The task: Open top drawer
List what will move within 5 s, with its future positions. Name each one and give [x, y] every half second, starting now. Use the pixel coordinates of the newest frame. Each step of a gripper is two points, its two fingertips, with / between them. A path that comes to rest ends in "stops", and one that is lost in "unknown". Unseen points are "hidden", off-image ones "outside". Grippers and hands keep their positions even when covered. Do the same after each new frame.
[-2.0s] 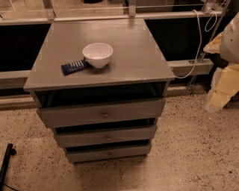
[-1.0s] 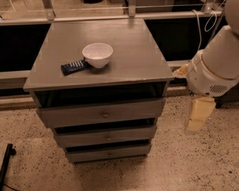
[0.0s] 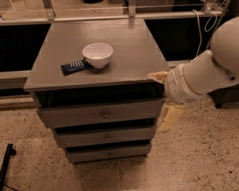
robot gripper with yellow fingers: [149, 76]/[161, 130] [134, 80]/[142, 131] [128, 85]/[134, 133] [126, 90]/[132, 134] [124, 95]/[130, 135] [127, 95]/[131, 134] [129, 93]/[133, 131] [129, 93]/[132, 128] [128, 96]/[130, 125] [127, 100]/[129, 124] [124, 106]/[127, 126]

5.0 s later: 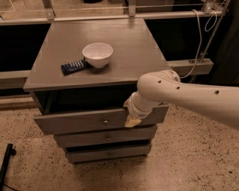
gray wooden drawer: [102, 110] [102, 112] [102, 113] [102, 113] [102, 113] [102, 114] [102, 119] [103, 122] stops
robot gripper with yellow fingers: [124, 106]/[127, 126] [125, 113]/[129, 135] [124, 103]/[131, 141] [124, 99]/[132, 141] [122, 103]/[131, 141] [121, 113]/[127, 140] [122, 123]/[128, 143] [120, 118]/[135, 156] [119, 113]/[133, 147] [119, 108]/[126, 127] [119, 113]/[121, 115]

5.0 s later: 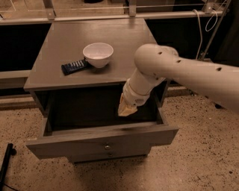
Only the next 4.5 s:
gray wooden drawer: [103, 122] [103, 122] [103, 122] [103, 124] [103, 126] [103, 128] [103, 129] stops
robot gripper with yellow fingers: [119, 113]/[121, 115] [117, 120]/[118, 122] [116, 128]/[118, 131] [115, 131]/[117, 134] [115, 134]/[117, 137] [114, 137]/[116, 139] [115, 139]/[117, 141] [118, 136]/[120, 138] [129, 124]/[130, 127] [136, 116]/[136, 120]

